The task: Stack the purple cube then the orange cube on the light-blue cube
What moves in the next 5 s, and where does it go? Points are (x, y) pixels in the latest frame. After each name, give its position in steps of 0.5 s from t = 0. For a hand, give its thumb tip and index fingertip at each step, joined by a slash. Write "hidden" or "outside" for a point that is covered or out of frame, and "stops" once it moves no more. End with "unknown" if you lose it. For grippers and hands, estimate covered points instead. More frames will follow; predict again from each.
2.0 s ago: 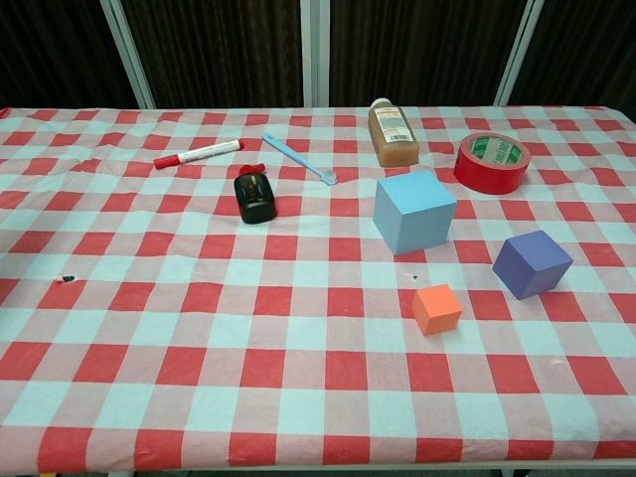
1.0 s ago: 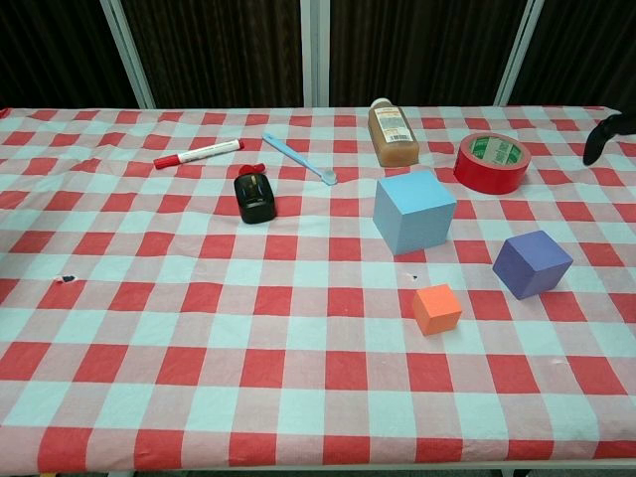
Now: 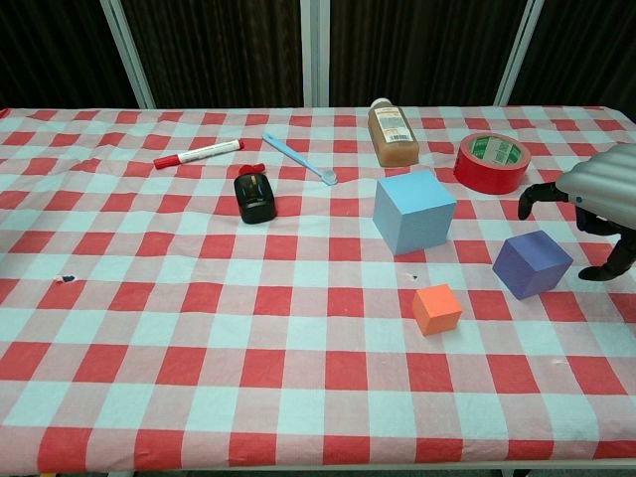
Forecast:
purple cube: (532, 264) (535, 267) (540, 227) (540, 149) (467, 139) (439, 156) (432, 168) (428, 173) stops
silver and black robot hand: (581, 275)/(523, 217) (565, 279)/(527, 235) (567, 240)/(534, 196) (564, 163)/(540, 115) (490, 148)/(464, 106) (459, 164)/(435, 124) (451, 175)/(427, 137) (447, 180)/(423, 142) (443, 170)/(406, 119) (429, 141)/(375, 86) (475, 260)/(420, 208)

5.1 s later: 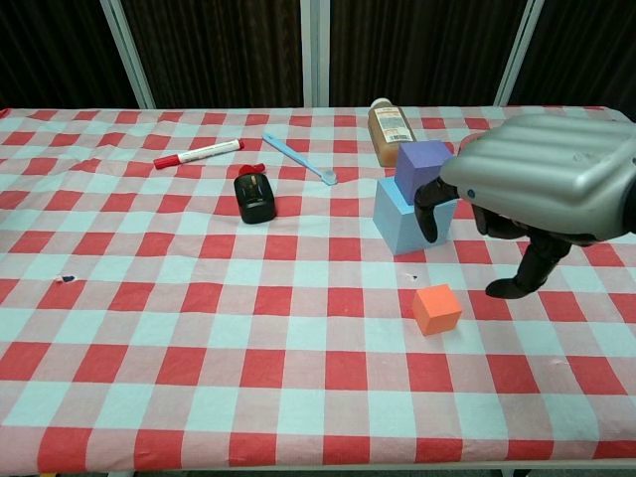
orange cube: (436, 309) (436, 309) (436, 309) (436, 309) (429, 296) (404, 190) (406, 119) (430, 106) (444, 119) (445, 129) (434, 137)
silver and black robot hand: (488, 291)/(432, 240) (487, 309)/(439, 261) (473, 321)/(430, 276) (461, 322)/(426, 284) (443, 307)/(416, 275) (419, 199)/(392, 165) (418, 125)/(395, 91) (439, 109)/(419, 82) (454, 122)/(434, 97) (456, 132)/(434, 108) (444, 140)/(423, 114)

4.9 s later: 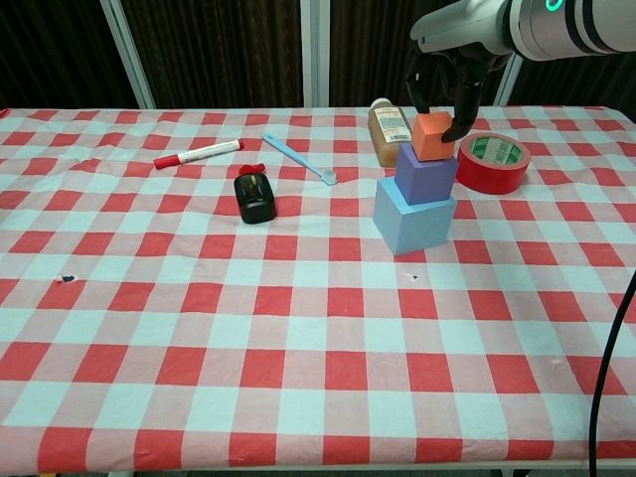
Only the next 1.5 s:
silver and black robot hand: (444, 139)/(423, 113) (445, 142)/(423, 118) (450, 141)/(409, 99) (560, 38)/(540, 17)

